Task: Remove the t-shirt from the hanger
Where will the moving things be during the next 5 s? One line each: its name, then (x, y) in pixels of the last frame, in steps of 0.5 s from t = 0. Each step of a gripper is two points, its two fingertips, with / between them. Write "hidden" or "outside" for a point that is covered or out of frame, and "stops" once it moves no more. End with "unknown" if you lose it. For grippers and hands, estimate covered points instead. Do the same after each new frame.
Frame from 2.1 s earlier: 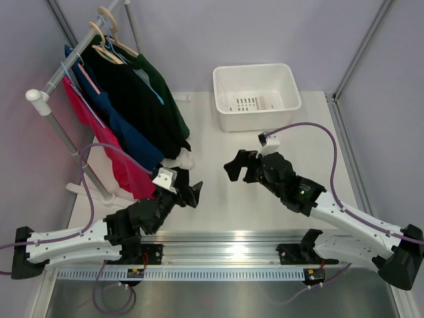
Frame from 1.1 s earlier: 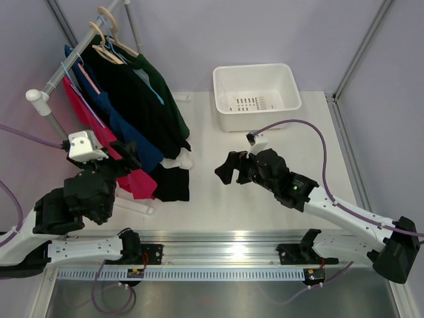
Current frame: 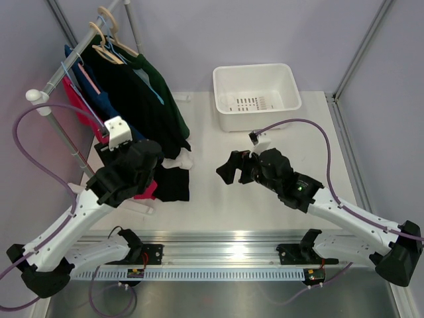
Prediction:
pink t-shirt: (115, 147) (112, 147) (109, 147) (107, 148) (110, 155) (113, 166) (116, 170) (122, 174) (129, 179) (135, 181) (137, 186)
light blue wire hanger: (81, 95) (79, 97) (75, 90) (71, 85) (72, 93) (72, 110) (75, 117) (90, 123) (109, 131) (127, 146) (128, 157)
robot's left gripper: (103, 150)/(120, 141) (107, 143)/(108, 142) (99, 137)/(100, 136) (93, 135)/(93, 135) (85, 141)/(86, 141) (93, 160)/(93, 160) (100, 167)/(101, 167) (95, 158)/(96, 158) (112, 181)/(113, 181) (136, 200)/(136, 201) (130, 211)/(130, 211)
robot's right gripper: (218, 170)/(237, 165) (219, 171)/(238, 167) (219, 171)/(239, 167) (219, 171)/(239, 167) (220, 170)/(240, 166) (223, 167)/(244, 164) (223, 168)/(244, 164) (223, 168)/(244, 163) (223, 168)/(244, 163) (222, 169)/(244, 163) (219, 166)/(231, 150)

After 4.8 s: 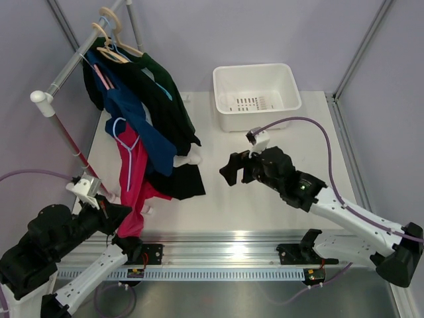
pink t-shirt: (136, 184) (138, 187) (140, 189) (140, 192) (155, 201) (201, 197) (234, 181) (280, 170) (299, 199) (272, 221) (268, 225)
light blue wire hanger: (129, 153) (127, 161) (129, 164) (129, 164) (147, 174) (211, 180) (262, 170) (329, 151) (307, 170) (253, 197) (254, 200)
robot's left gripper: (131, 207)/(132, 208) (131, 213)/(131, 213) (137, 215)/(137, 216) (138, 217)/(138, 217) (126, 219)/(137, 237) (111, 219)/(119, 244) (156, 161)/(171, 177) (161, 135)/(180, 149) (168, 143)/(185, 162) (188, 164)/(192, 190) (210, 188)/(206, 212)
robot's right gripper: (221, 170)/(241, 162) (203, 158)/(211, 139) (138, 175)/(148, 154) (114, 162)/(124, 147) (127, 173)/(127, 172) (191, 186)/(191, 186) (258, 158)/(258, 157) (309, 128)/(310, 127) (326, 133)/(327, 133) (221, 201)/(221, 200) (221, 191)/(221, 190)

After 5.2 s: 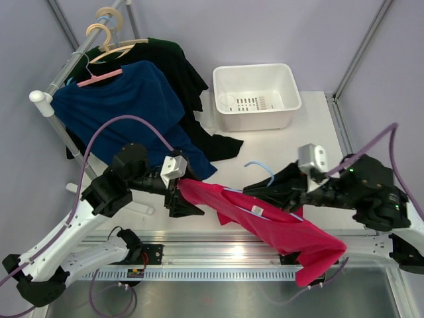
pink t-shirt: (272, 225) (275, 219) (265, 203) (262, 217) (260, 234) stops
light blue wire hanger: (262, 198) (295, 196) (316, 174) (284, 192) (246, 212) (228, 208) (212, 205) (206, 206) (193, 213) (185, 218) (183, 216)
robot's left gripper: (208, 189)/(205, 212) (206, 187)/(206, 188) (208, 170)/(208, 171) (201, 162)/(211, 183) (190, 174)/(196, 199) (205, 194)/(205, 203) (205, 201)/(205, 202) (200, 203)/(200, 203) (189, 209)/(189, 209) (179, 215)/(179, 216) (177, 214)/(177, 214)
robot's right gripper: (242, 189)/(242, 188) (284, 183)/(284, 182) (338, 173)/(339, 173) (267, 172)/(268, 171) (228, 197)/(228, 196) (200, 194)/(200, 193) (197, 196)/(201, 182) (217, 213)/(222, 186) (234, 224)/(238, 202) (239, 224)/(242, 210) (238, 220)/(238, 220)

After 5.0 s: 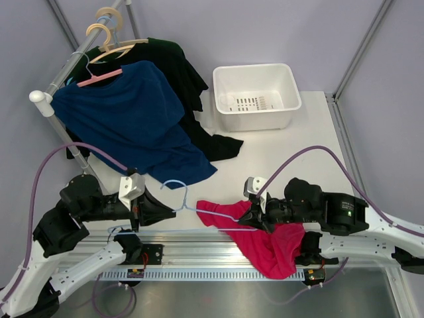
light blue wire hanger: (183, 216) (176, 198) (164, 169) (165, 160) (161, 142) (135, 127) (108, 111) (91, 105) (87, 110) (87, 111) (89, 113)
robot's left gripper: (177, 213)/(177, 214) (156, 178)/(168, 204) (84, 161)/(98, 176) (107, 159)/(125, 172) (103, 164)/(116, 180) (98, 173)/(103, 203) (39, 187)/(28, 234) (33, 196)/(24, 246) (45, 193)/(44, 238) (138, 152)/(152, 174) (190, 167)/(208, 175)
robot's right gripper: (238, 220)/(238, 220) (222, 208)/(222, 208) (198, 174)/(198, 174) (198, 165)/(198, 165) (208, 153)/(208, 153) (184, 140)/(184, 140) (158, 121)/(158, 121) (139, 106)/(139, 106) (133, 118)/(134, 116) (187, 126)/(208, 113) (250, 174)/(274, 172)

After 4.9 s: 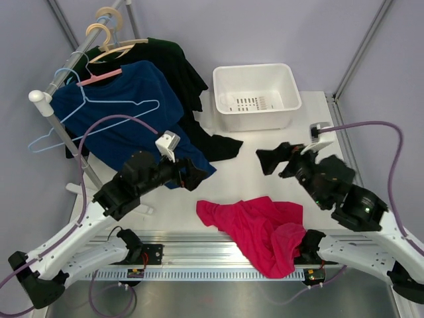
pink t-shirt: (260, 234) (260, 234) (260, 236) (246, 182) (247, 78) (272, 66) (269, 66) (256, 84) (254, 96) stops
light blue wire hanger: (91, 115) (86, 107) (94, 112) (88, 109) (90, 113) (90, 110) (89, 110) (91, 111) (89, 110) stops
robot's left gripper: (189, 163)/(207, 173) (186, 176)/(205, 183) (179, 175)/(198, 182) (177, 175)/(195, 182) (185, 178)/(200, 187) (190, 182)/(204, 191) (190, 183)/(204, 192) (190, 183)/(204, 192) (192, 184)/(206, 193) (191, 184)/(206, 193) (189, 182)/(205, 193)
robot's right gripper: (257, 150)/(280, 147) (241, 211)/(263, 207) (237, 220)/(245, 217) (239, 151)/(239, 151) (276, 22)/(276, 22) (280, 10)/(280, 10) (268, 21)/(268, 21) (254, 64)/(256, 64) (256, 81)/(268, 83) (261, 97)/(283, 104) (253, 159)/(273, 164)

